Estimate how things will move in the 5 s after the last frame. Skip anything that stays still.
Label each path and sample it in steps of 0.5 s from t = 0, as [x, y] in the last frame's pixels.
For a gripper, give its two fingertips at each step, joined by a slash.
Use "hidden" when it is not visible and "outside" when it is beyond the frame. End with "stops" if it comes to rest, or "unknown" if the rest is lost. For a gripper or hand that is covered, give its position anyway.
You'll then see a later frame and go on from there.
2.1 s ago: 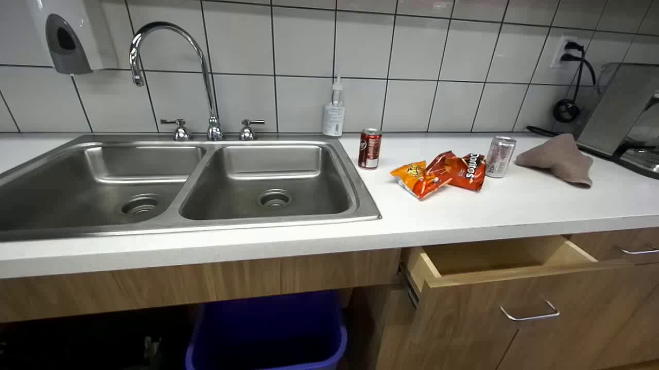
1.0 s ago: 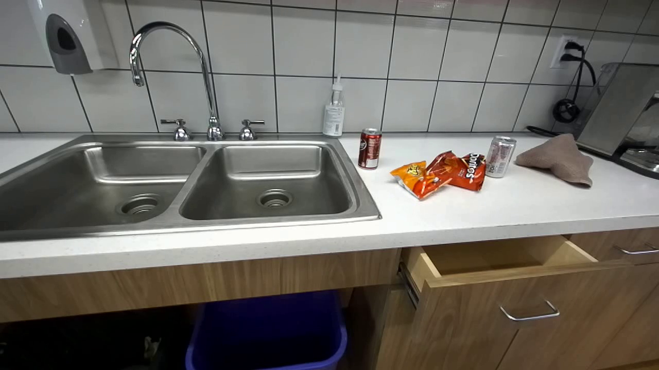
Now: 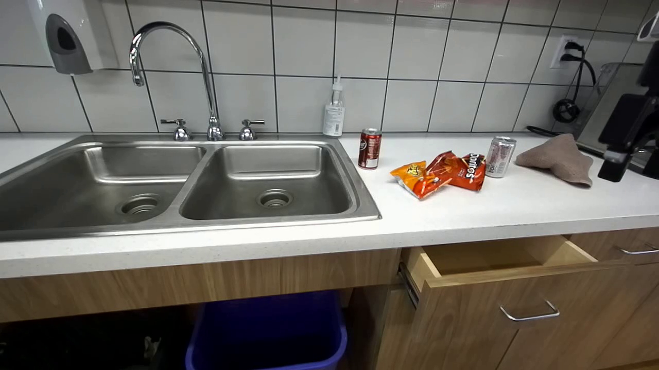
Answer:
gripper: [648, 176]/[611, 180] [625, 193]/[585, 198] [612, 213]/[573, 222] [600, 233]/[560, 242] [588, 244]/[548, 253] [573, 245]/[534, 253] [561, 245]/[523, 253] [556, 250]/[518, 259] [551, 253]/[514, 262] [548, 257]/[512, 266] [549, 260]/[513, 270]

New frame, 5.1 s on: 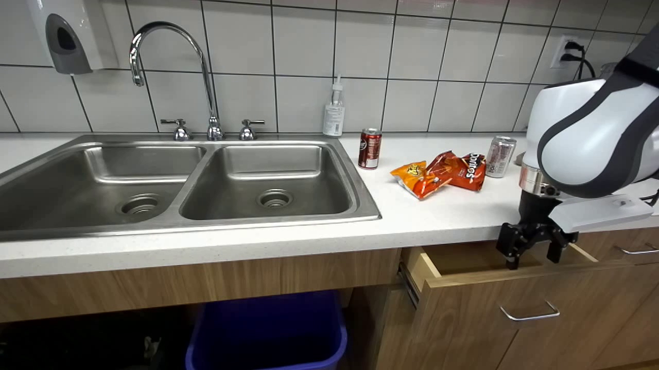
wooden drawer with metal handle: [502, 275] [505, 278] [509, 282] [513, 285] [517, 291] [523, 297] [527, 302] stops
gripper: [549, 260]/[513, 270] [555, 263]/[518, 273] [572, 268]/[534, 279] [580, 274]/[541, 285] [589, 281]/[548, 293] [603, 292]/[562, 304] [612, 297]/[570, 310] [617, 290]/[574, 303] [610, 257]/[567, 268] [594, 225]/[552, 236] [570, 197]/[531, 208]

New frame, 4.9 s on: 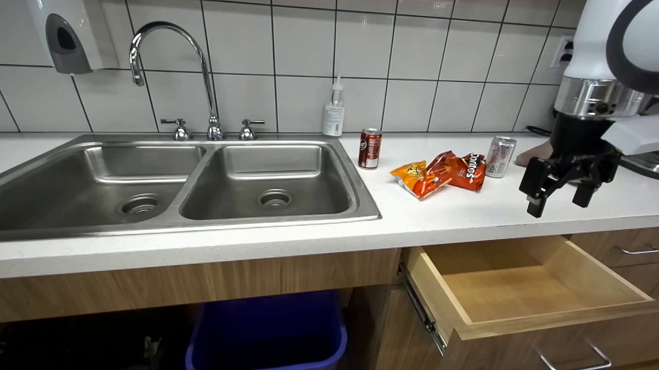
gripper: [576, 204]/[536, 215] [558, 184]/[521, 196] [559, 186]/[522, 198] [553, 183]/[517, 195] [536, 174]/[500, 184] [510, 167]/[477, 176] [484, 162]/[452, 172] [462, 160]/[432, 169] [442, 159]/[413, 167] [426, 158]/[398, 166] [419, 164]/[392, 172]

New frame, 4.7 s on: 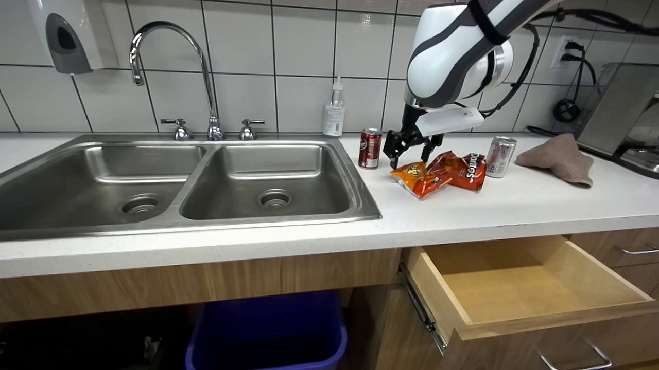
orange Cheetos bag: [421, 179] [419, 176] [418, 174] [419, 175] [423, 178] [430, 185] [438, 191] [448, 200] [461, 209] [476, 218] [489, 235]
gripper: [422, 160]/[395, 168] [418, 166]/[391, 173] [418, 166]/[390, 173] [418, 167]/[391, 175] [420, 170]/[393, 178] [427, 174]/[399, 182] [436, 180]/[407, 189] [445, 187]/[415, 196] [457, 194]/[425, 204] [470, 202]/[437, 211] [489, 208]/[454, 217]

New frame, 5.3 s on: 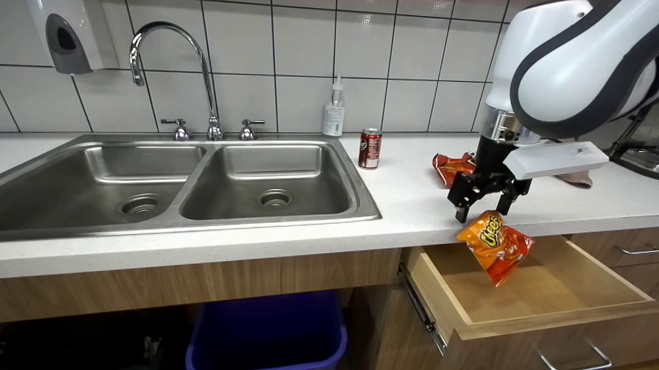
orange Cheetos bag: [495, 246] [487, 307] stops
gripper: [498, 212]/[461, 221] [510, 214]/[471, 222] [513, 205]/[473, 212] [512, 194]/[472, 200] [505, 176]/[466, 180] [495, 162]/[457, 165] [487, 153]/[452, 155] [481, 147]/[447, 149] [477, 141]/[444, 144] [471, 141]/[439, 144] [467, 145]/[435, 147]

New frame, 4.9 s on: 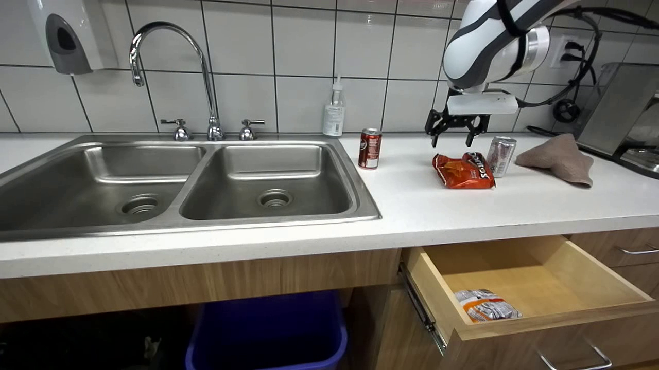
red Doritos bag: [464, 172] [464, 172] [464, 172] [465, 172] [465, 172] [466, 172] [470, 174] [476, 178] [483, 184] [493, 192] [504, 199]
gripper: [467, 145]/[436, 147] [467, 145]/[436, 148] [467, 146]/[436, 149] [467, 148]/[436, 150] [467, 153]/[436, 156] [467, 155]/[436, 158] [469, 162]/[437, 165] [473, 169]/[440, 172] [478, 173]/[445, 175] [488, 181]/[453, 183] [498, 188]/[461, 190]

